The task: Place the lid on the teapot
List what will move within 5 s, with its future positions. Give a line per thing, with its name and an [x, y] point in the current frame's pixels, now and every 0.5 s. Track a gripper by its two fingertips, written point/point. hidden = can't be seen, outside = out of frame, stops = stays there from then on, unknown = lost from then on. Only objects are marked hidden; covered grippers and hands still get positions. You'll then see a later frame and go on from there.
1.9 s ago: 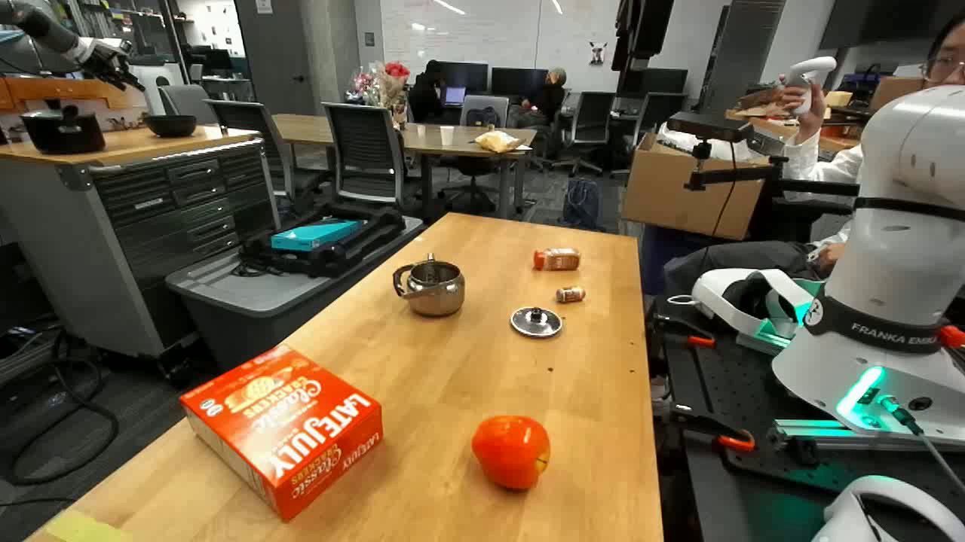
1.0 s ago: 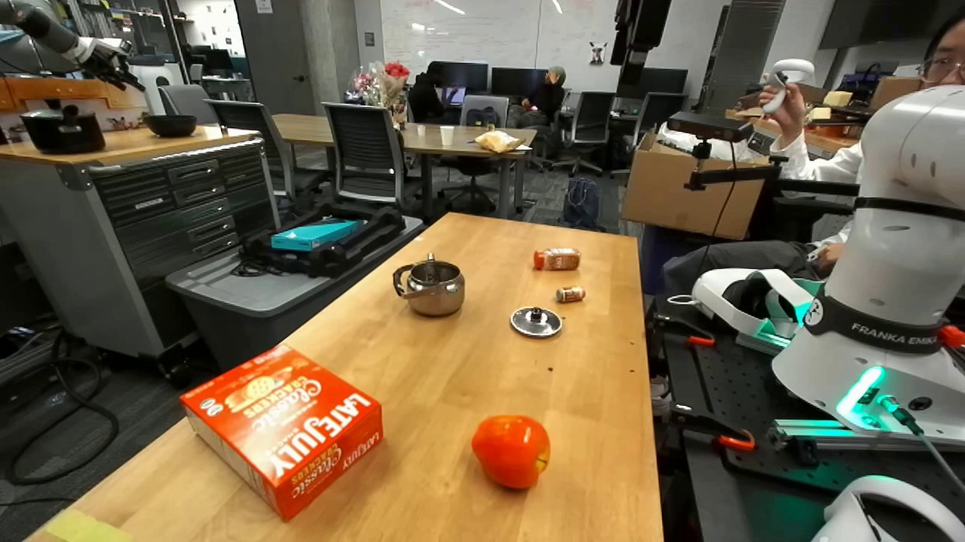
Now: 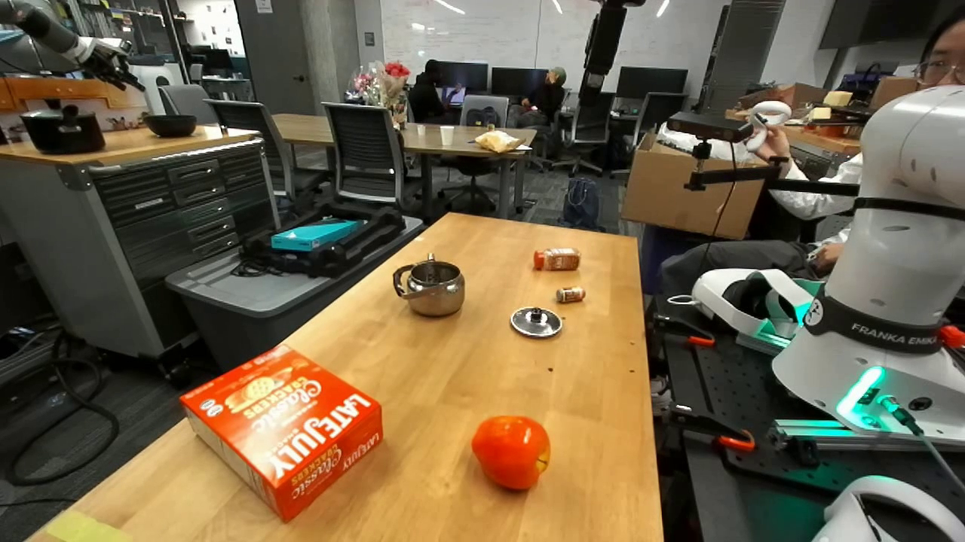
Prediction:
gripper: [585, 98]/[587, 106] [570, 124]/[571, 131] [544, 162]/[542, 175] [536, 198]/[534, 215] [536, 221]/[533, 240] [537, 238]/[534, 258] [544, 259]/[542, 281] [548, 277]/[548, 303] [543, 282]/[542, 309] [536, 288]/[535, 315] [535, 296]/[534, 324]

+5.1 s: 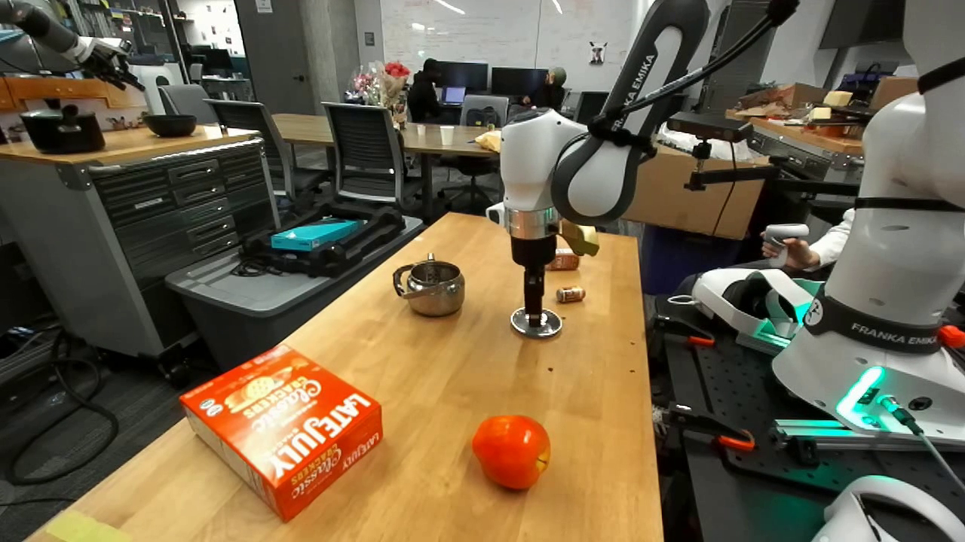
steel teapot lid with black knob: [537, 321] [535, 320] [533, 319] [528, 314] [523, 303] [522, 281] [508, 259] [492, 238] [481, 220] [468, 215] [455, 214]
gripper: [536, 298]/[535, 325] [537, 308]/[537, 326] [534, 309]/[533, 318] [533, 309]/[532, 318] [523, 292]/[522, 300] [523, 271]/[522, 279] [510, 248]/[508, 256] [494, 228]/[491, 236] [483, 208]/[480, 215] [472, 197]/[467, 203] [460, 204]/[454, 210]

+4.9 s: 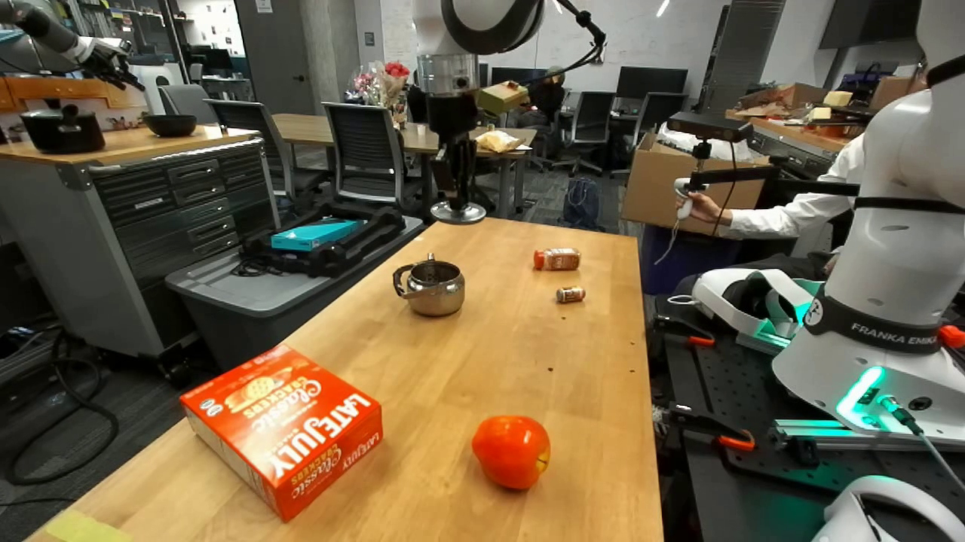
steel teapot lid with black knob: [458, 212] [446, 217] [436, 217] [431, 227] [429, 238] [432, 248] [435, 257] [436, 262] stops
gripper: [463, 202]/[457, 208] [451, 207]/[445, 213] [442, 208]/[435, 213] [435, 218]/[428, 223] [433, 229]/[426, 234] [437, 241]/[430, 246] [440, 247]/[433, 253] [441, 252]/[434, 258] stops

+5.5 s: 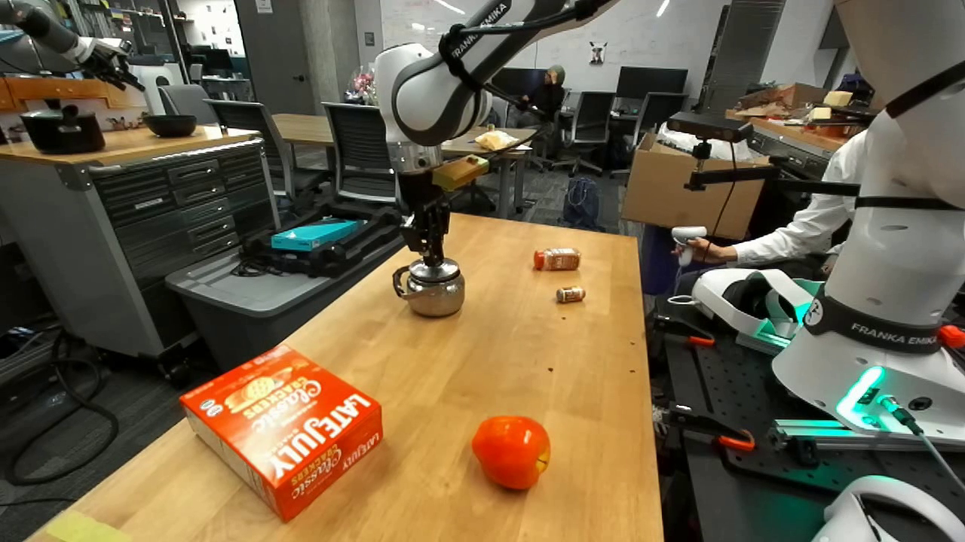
steel teapot lid with black knob: [434, 269] [432, 273] [430, 274] [431, 274] [434, 273] [436, 273] [437, 273] [440, 274] [447, 273] [453, 272] [457, 271]
stainless steel teapot: [431, 288] [430, 292] [430, 294] [431, 293] [433, 292] [434, 291] [435, 291] [439, 292] [445, 291] [450, 290] [455, 290]
gripper: [439, 259]/[432, 265] [435, 261]/[428, 268] [434, 263]/[427, 270] [434, 263]/[427, 270] [437, 263]/[430, 269] [440, 261]/[433, 267] [441, 261]/[433, 268] [445, 262]/[438, 269] [453, 262]/[446, 269] [457, 262]/[450, 268] [462, 261]/[454, 267]

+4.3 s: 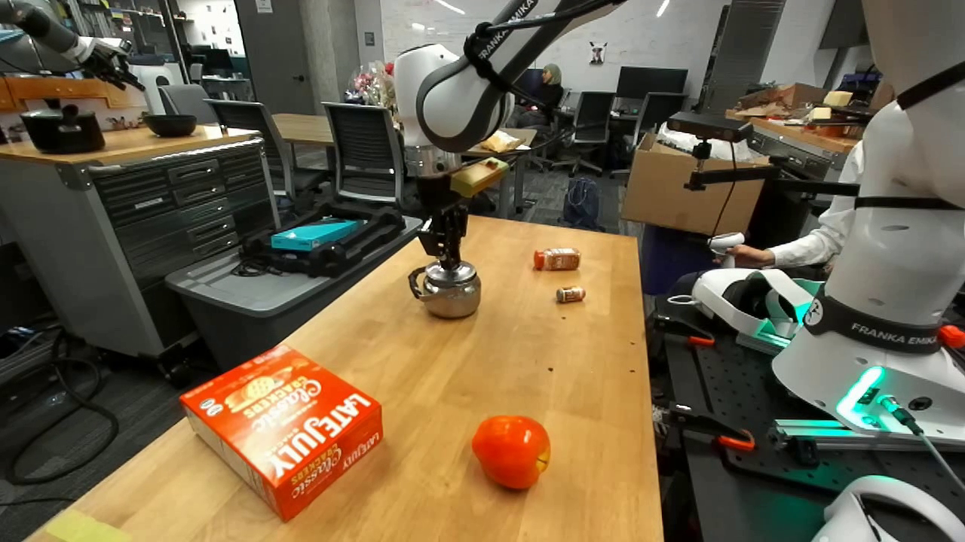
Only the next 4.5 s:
gripper: [455, 262]/[448, 268] [459, 262]/[452, 268] [465, 261]/[457, 267] [486, 269]/[468, 286] [488, 265]/[466, 286] [483, 252]/[462, 275] [489, 224]/[470, 246] stops

